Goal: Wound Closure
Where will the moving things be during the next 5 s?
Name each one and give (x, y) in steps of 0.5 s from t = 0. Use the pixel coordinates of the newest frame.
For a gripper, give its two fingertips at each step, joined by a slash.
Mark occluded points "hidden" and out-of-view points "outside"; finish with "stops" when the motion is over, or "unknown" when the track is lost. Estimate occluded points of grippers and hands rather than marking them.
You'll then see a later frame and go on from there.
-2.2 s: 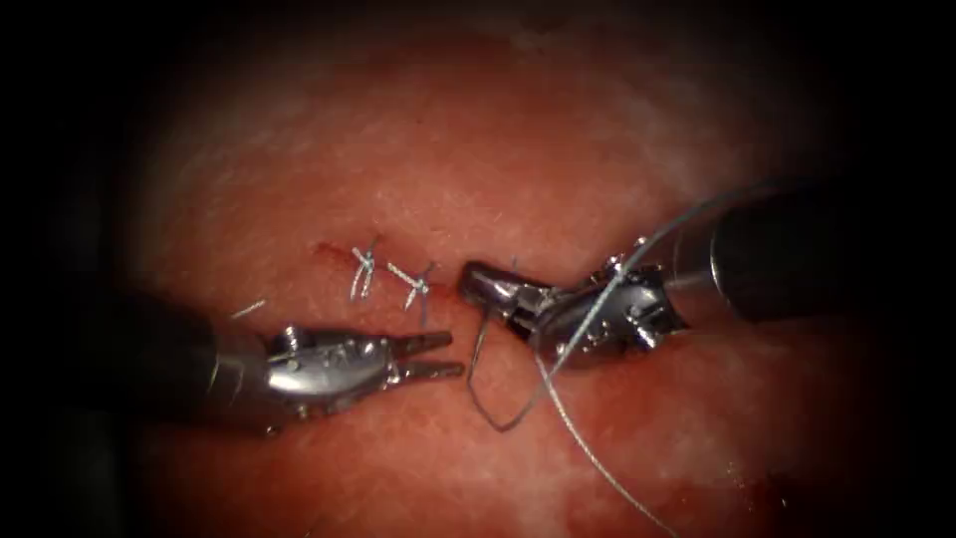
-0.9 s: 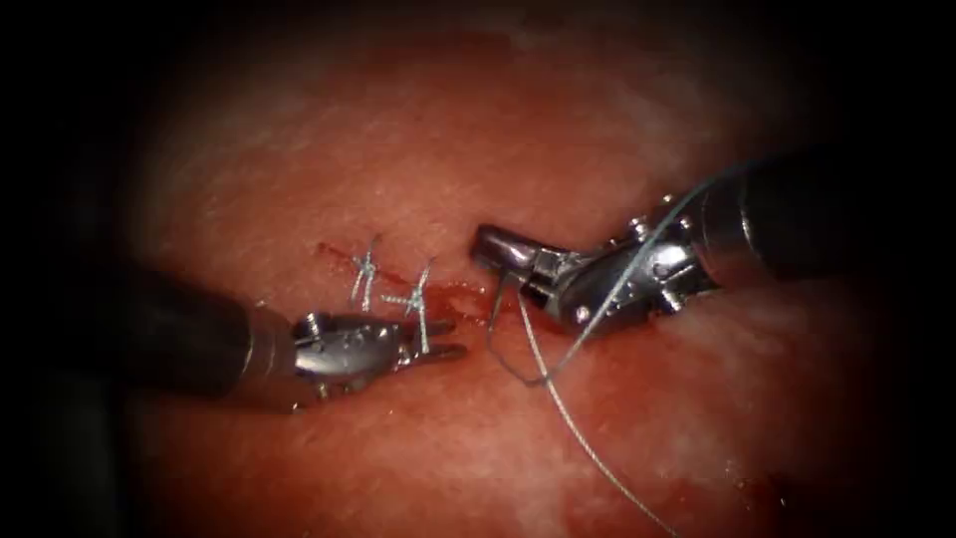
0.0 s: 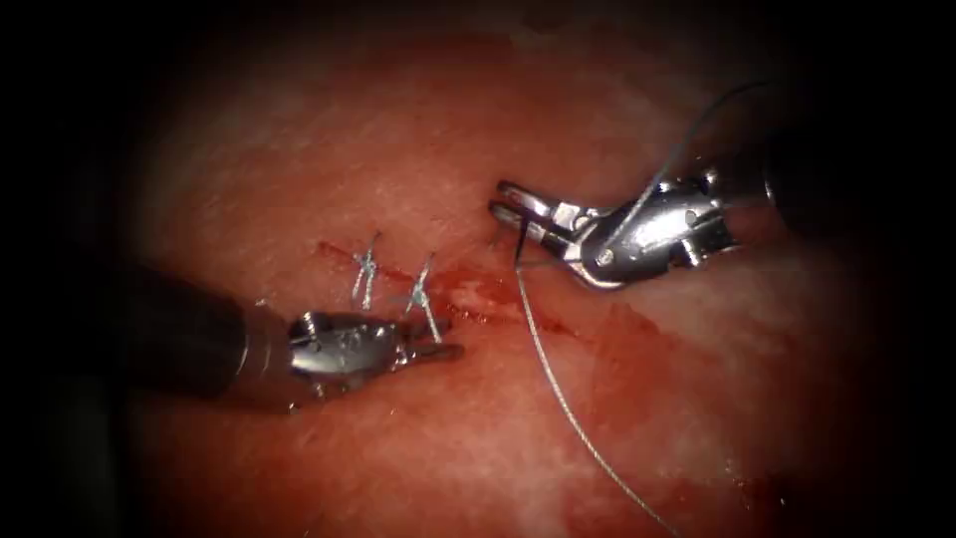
curved suture needle: (520, 245) (523, 214) (526, 196) (521, 187) (503, 190) (487, 221) (479, 282) (474, 319) (476, 307) (476, 298) (478, 285)
blue-grey suture thread: (672, 217) (672, 206) (672, 200) (669, 196) (656, 194) (639, 197) (632, 208) stops
left gripper: (451, 324)/(463, 351) (451, 326)/(463, 353) (451, 326)/(463, 353) (451, 326)/(463, 353) (451, 326)/(462, 353) (450, 327)/(461, 354) (448, 328)/(460, 355) (453, 332)/(460, 363) (468, 342)/(464, 382) (473, 334)/(462, 386) (485, 334)/(478, 367)
right gripper: (499, 185)/(490, 208) (494, 170)/(487, 191) (496, 160)/(488, 180) (494, 151)/(486, 169) (482, 150)/(475, 167) (466, 166)/(459, 180) (455, 219)/(449, 233) (471, 260)/(461, 281) (530, 246)/(513, 281) (553, 241)/(531, 283) (545, 245)/(524, 286)

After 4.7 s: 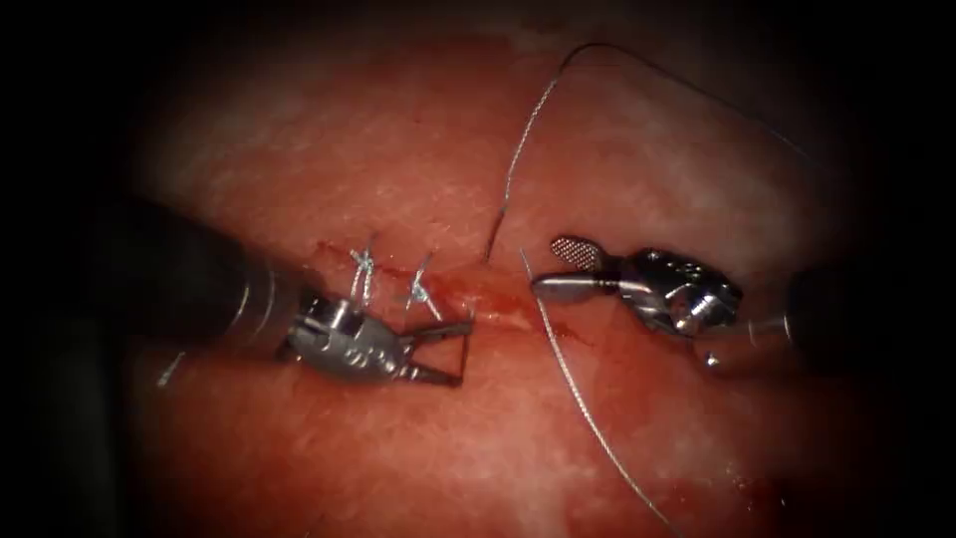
curved suture needle: (476, 296) (480, 278) (476, 305) (471, 405) (450, 338) (457, 322) (472, 328) (482, 337) (502, 338) (524, 333) (532, 319)
blue-grey suture thread: (635, 209) (635, 217) (627, 232) (621, 258) (614, 262) (614, 263) (615, 266) (617, 268) (621, 271) stops
left gripper: (472, 327)/(460, 383) (493, 338)/(490, 357) (494, 365)/(494, 387) (497, 467)/(497, 492) (489, 407)/(493, 433) (497, 394)/(501, 420) (510, 402)/(513, 429) (514, 413)/(517, 439) (482, 409)/(484, 430) (455, 390)/(456, 405) (473, 330)/(473, 340)
right gripper: (553, 242)/(530, 284) (541, 247)/(520, 287) (541, 248)/(520, 290) (539, 242)/(520, 289) (513, 278)/(498, 319) (486, 292)/(475, 328) (461, 299)/(453, 329) (451, 312)/(446, 329) (476, 297)/(473, 312) (504, 273)/(500, 290) (516, 255)/(512, 273)

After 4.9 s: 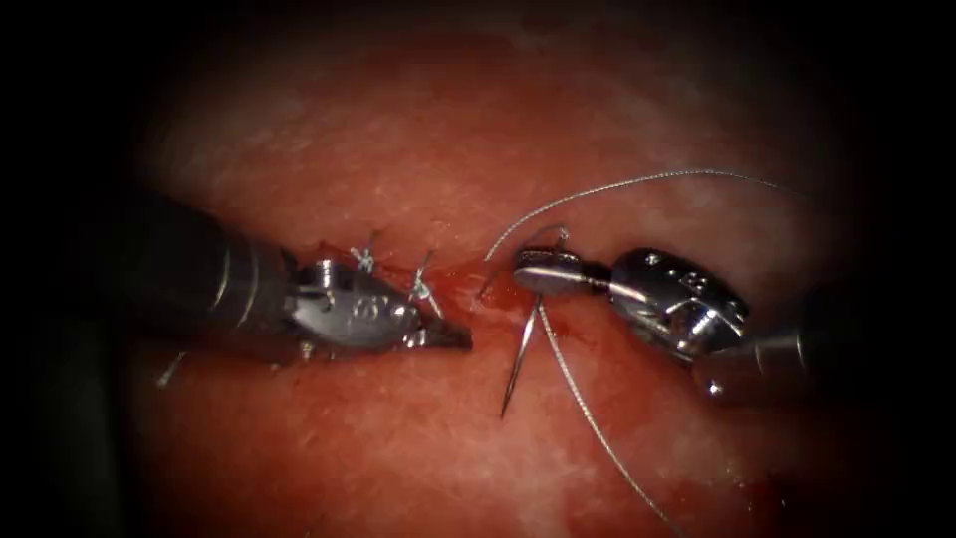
curved suture needle: (533, 320) (529, 318) (522, 313) (516, 303) (511, 269) (499, 271) (489, 278) (480, 283) stops
left gripper: (471, 335)/(472, 345) (481, 312)/(478, 321) (486, 292)/(482, 302) (488, 281)/(483, 292) (476, 306)/(471, 317) (475, 327)/(469, 338) (455, 373)/(450, 384) (450, 409)/(447, 420) (462, 391)/(459, 400) (457, 377)/(454, 389) (456, 420)/(451, 430)
right gripper: (517, 256)/(512, 273) (514, 254)/(511, 271) (510, 247)/(505, 266) (507, 234)/(501, 254) (511, 196)/(503, 215) (488, 197)/(481, 217) (477, 196)/(470, 215) (468, 200)/(461, 219) stops

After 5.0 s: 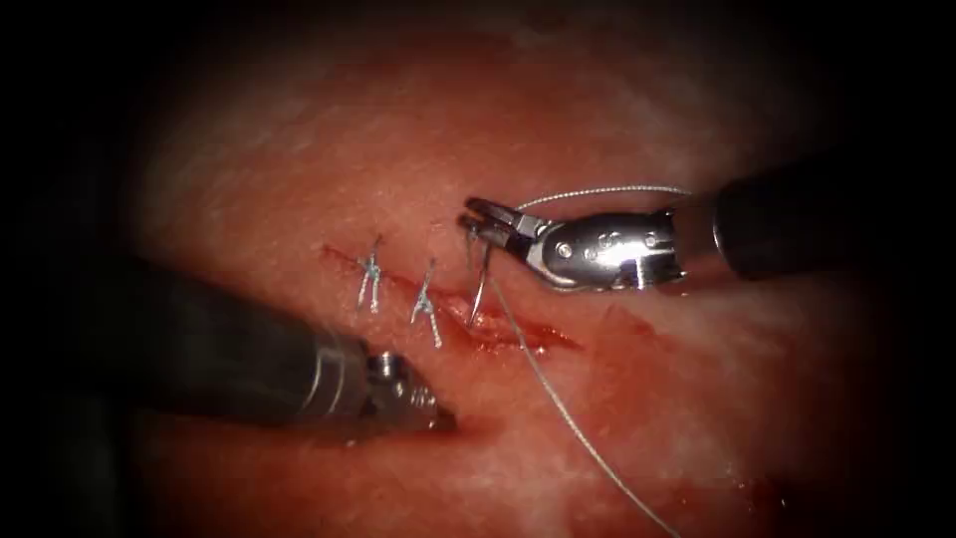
left gripper: (456, 420)/(451, 430) (439, 433)/(436, 445) (435, 429)/(432, 441) (433, 429)/(430, 441) (431, 430)/(428, 442) (429, 430)/(426, 442) (439, 414)/(436, 426) (454, 383)/(452, 395) stops
right gripper: (466, 200)/(459, 220) (457, 209)/(450, 229) (463, 211)/(456, 230) (466, 212)/(458, 232) (469, 214)/(461, 233) (472, 215)/(463, 235) (468, 224)/(458, 244) stops

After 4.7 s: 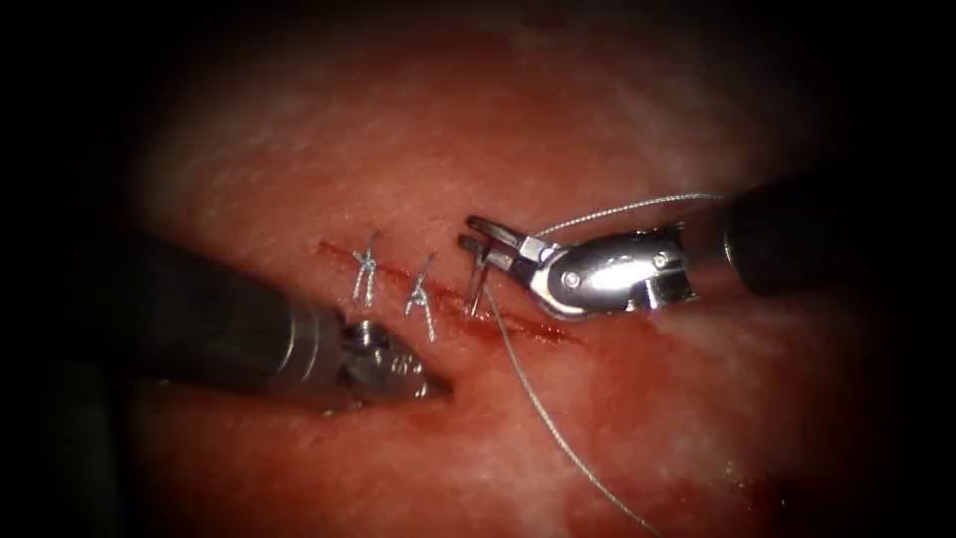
curved suture needle: (476, 293) (473, 295) (469, 297) (465, 300) (461, 310) (451, 328) (454, 325) (462, 315) (469, 306) (474, 331) (479, 355)
left gripper: (453, 387)/(451, 398) (450, 388)/(448, 399) (448, 390)/(445, 400) (444, 390)/(441, 400) (438, 391)/(435, 402) (431, 394)/(428, 406) (436, 379)/(432, 403) (443, 360)/(438, 398) (450, 341)/(444, 393) (466, 372)/(462, 413) (483, 404)/(480, 434)
right gripper: (468, 218)/(459, 239) (463, 221)/(454, 241) (458, 223)/(450, 243) (454, 225)/(447, 245) (443, 242)/(437, 261) (427, 275)/(423, 293) (460, 272)/(454, 298) (506, 258)/(498, 295) (551, 245)/(541, 291) stops

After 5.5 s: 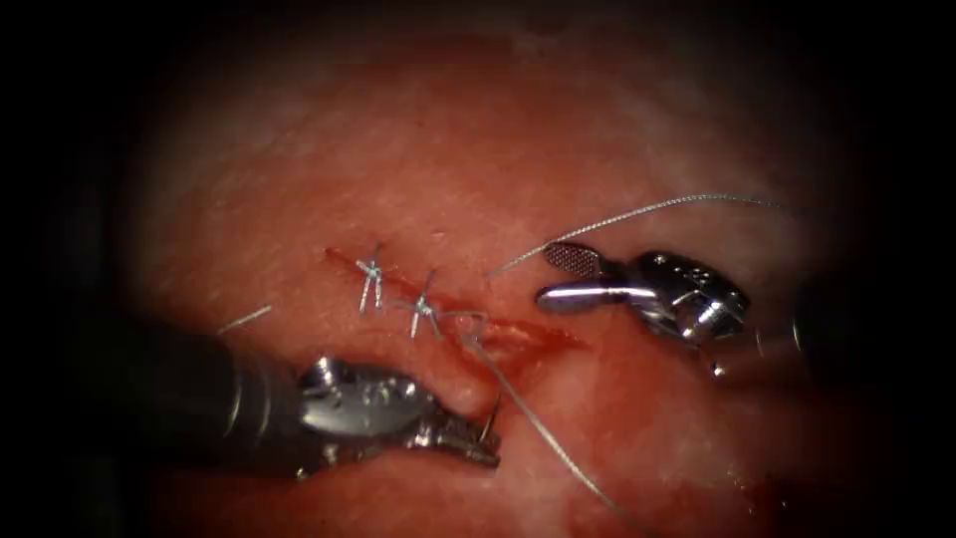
curved suture needle: (484, 393) (468, 463) (423, 427) (426, 436) (429, 445) (382, 392) (310, 287) (232, 208) (209, 188) (212, 181) (211, 168)
blue-grey suture thread: (603, 303) (623, 302) (623, 302) (623, 309) (623, 315) (603, 333) (563, 335) (526, 318) (515, 308) (482, 335) (460, 354)
left gripper: (499, 444)/(497, 465) (505, 511)/(500, 532) (456, 471)/(451, 499) (451, 483)/(447, 514) (447, 495)/(444, 529) (357, 406)/(354, 435) (237, 271)/(234, 294) (168, 201)/(162, 220) (148, 186)/(143, 202) (163, 160)/(163, 175) (166, 141)/(168, 153)
right gripper: (545, 250)/(536, 297) (541, 256)/(532, 305) (511, 288)/(506, 363) (474, 316)/(471, 360) (436, 344)/(435, 357) (415, 432)/(414, 448) (409, 453)/(401, 498) (451, 363)/(438, 432) (447, 356)/(443, 378) outside outside

